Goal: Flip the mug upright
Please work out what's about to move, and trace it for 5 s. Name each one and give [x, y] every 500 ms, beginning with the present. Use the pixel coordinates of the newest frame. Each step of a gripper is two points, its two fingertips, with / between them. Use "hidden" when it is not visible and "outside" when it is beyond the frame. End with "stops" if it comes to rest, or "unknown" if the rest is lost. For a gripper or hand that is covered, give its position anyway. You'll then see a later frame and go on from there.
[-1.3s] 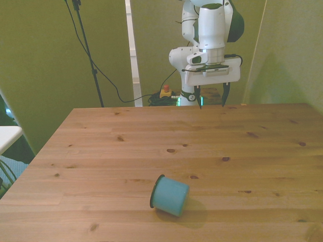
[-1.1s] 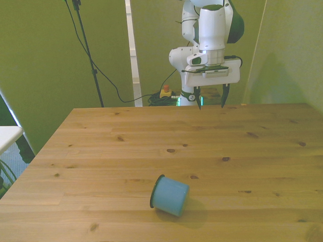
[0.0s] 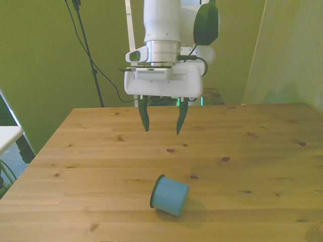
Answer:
blue enamel mug: [169, 196] [169, 196] [169, 196] [169, 196] [169, 196] [169, 196] [169, 196] [169, 196] [171, 197] [176, 199] [178, 204]
gripper: [149, 128]/[177, 131] [129, 156]/[157, 160] [137, 173]/[163, 174] [143, 182]/[170, 180] [157, 191]/[182, 186] [163, 192]/[188, 183] [168, 191]/[192, 178] [173, 190]/[196, 176] [174, 194]/[197, 180] [180, 194]/[192, 187] [187, 193]/[190, 191]

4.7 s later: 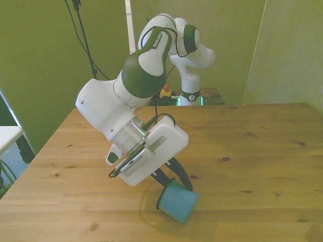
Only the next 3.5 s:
blue enamel mug: [178, 201] [178, 206] [168, 186] [178, 161] [182, 153] [177, 165] [172, 170] [171, 171]
gripper: [183, 193]/[190, 188] [187, 193]/[188, 193] [180, 178]/[180, 178] [192, 155]/[192, 155] [199, 147]/[199, 147] [189, 166]/[189, 166] [185, 170]/[185, 170] [176, 168]/[182, 168]

